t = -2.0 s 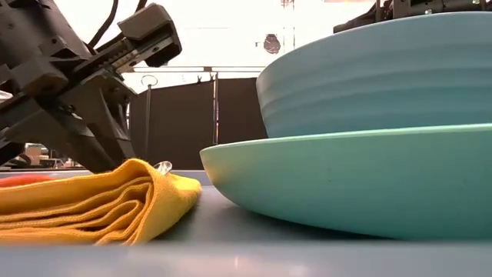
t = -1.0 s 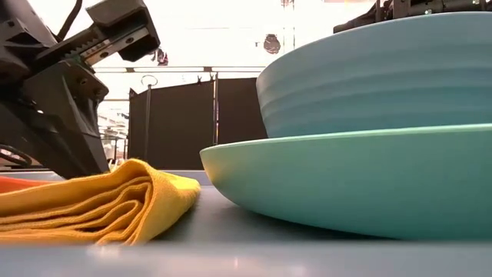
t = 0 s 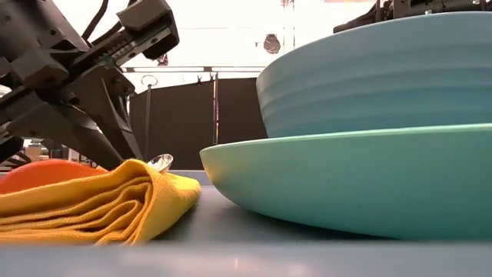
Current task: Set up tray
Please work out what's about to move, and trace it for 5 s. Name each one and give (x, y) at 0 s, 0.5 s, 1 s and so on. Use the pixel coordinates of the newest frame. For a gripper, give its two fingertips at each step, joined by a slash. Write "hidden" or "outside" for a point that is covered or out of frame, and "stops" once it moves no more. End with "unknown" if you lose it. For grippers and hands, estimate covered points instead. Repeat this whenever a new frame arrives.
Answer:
spoon with orange handle: (88, 175) (96, 189) (115, 189) stops
folded yellow napkin: (96, 206) (96, 206) (96, 206) (96, 206) (96, 206) (92, 206) (84, 204) stops
metal fork: hidden (65, 189) (65, 189) (65, 189) (65, 189) (70, 188) (76, 188) stops
robot's left gripper: (138, 173)/(140, 172) (118, 191)/(139, 177) (171, 131)/(187, 115) (192, 142)/(206, 129) (195, 158)/(209, 146) (176, 188)/(192, 177) (164, 191)/(182, 178) (153, 179)/(170, 166) (227, 130)/(236, 121) (257, 109)/(262, 102) (265, 96)/(268, 89)
robot's right gripper: (334, 32)/(334, 34) (334, 32)/(334, 34) (334, 34)/(334, 35) (334, 33)/(334, 34) (334, 33)/(334, 35) (334, 33)/(334, 35) (334, 33)/(334, 35) (334, 34)/(334, 35) (335, 43)/(335, 44) (328, 65)/(329, 65) (314, 103)/(316, 103)

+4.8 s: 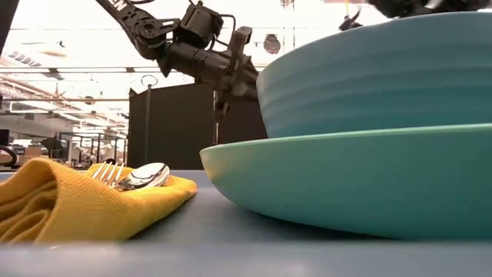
knife with yellow handle: hidden hidden hidden hidden hidden hidden hidden (223, 99) (207, 69) (204, 80) (206, 84)
robot's left gripper: (271, 98)/(275, 89) (202, 124)/(207, 124) (182, 124)/(187, 126) (168, 106)/(173, 107) (162, 103)/(168, 103) (162, 103)/(168, 103) (162, 104)/(167, 104) (162, 103)/(168, 103) (162, 100)/(168, 100) (162, 104)/(167, 103) (166, 79)/(167, 74)
robot's right gripper: (320, 86)/(322, 86) (319, 122)/(321, 121) (318, 150)/(321, 150) (317, 167)/(328, 167) (309, 184)/(321, 186) (308, 184)/(310, 183) (257, 145)/(259, 146) (230, 112)/(231, 114) (201, 74)/(202, 78) (202, 89)/(203, 92) (190, 72)/(191, 74)

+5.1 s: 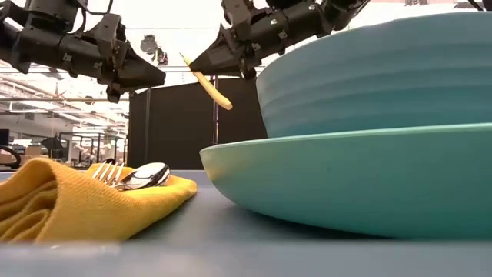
knife with yellow handle: (206, 84) (223, 111) (226, 112) (225, 110) hidden hidden hidden hidden hidden hidden hidden
robot's left gripper: (166, 80)/(167, 75) (175, 74)/(176, 69) (198, 94)/(202, 91) (198, 89)/(201, 84) (192, 96)/(201, 82) (183, 121)/(194, 111) (221, 151)/(228, 144) (210, 148)/(219, 145) (213, 170)/(222, 168) stops
robot's right gripper: (192, 74)/(193, 76) (225, 119)/(227, 119) (226, 116)/(228, 116) (221, 111)/(223, 111) (220, 110)/(220, 110) (230, 123)/(230, 123) (241, 132)/(241, 132) (245, 136)/(245, 136) (244, 135)/(244, 135) (243, 134)/(243, 134) (237, 132)/(237, 132)

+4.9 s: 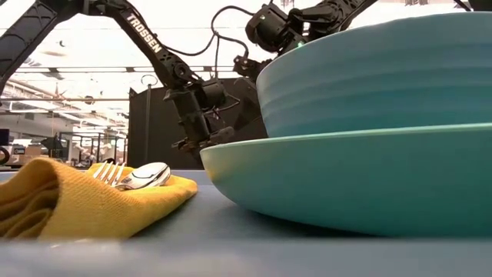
knife with yellow handle: hidden hidden hidden (192, 143) (185, 96) (171, 80) (116, 63) (89, 103) (73, 147) (81, 175) (88, 196)
robot's left gripper: (210, 171)/(219, 170) (204, 176)/(212, 176) (209, 176)/(212, 176) (194, 148)/(197, 146) (176, 92)/(182, 83) (173, 69)/(185, 51) (127, 69)/(148, 45) (102, 120)/(127, 91) (59, 160)/(89, 133) (23, 192)/(92, 136) (81, 107)/(129, 43)
robot's right gripper: (238, 132)/(238, 132) (236, 131)/(236, 131) (232, 107)/(232, 107) (284, 53)/(284, 53) (304, 44)/(304, 44) (304, 41)/(304, 41) (312, 34)/(312, 34) (316, 36)/(316, 36) (317, 30)/(317, 30) stops

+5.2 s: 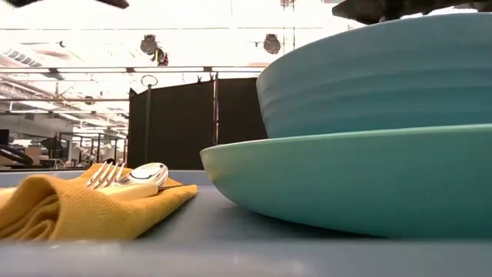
robot's left gripper: (127, 10)/outside (110, 76)/(117, 68) (116, 101)/(112, 90) (131, 96)/(122, 85) (131, 97)/(120, 85) (133, 99)/(124, 88) (135, 101)/(128, 91) stops
robot's right gripper: (329, 14)/(329, 14) (383, 9)/(383, 9) outside (426, 12)/(426, 12) (409, 27)/(409, 27) (412, 58)/(412, 58) stops

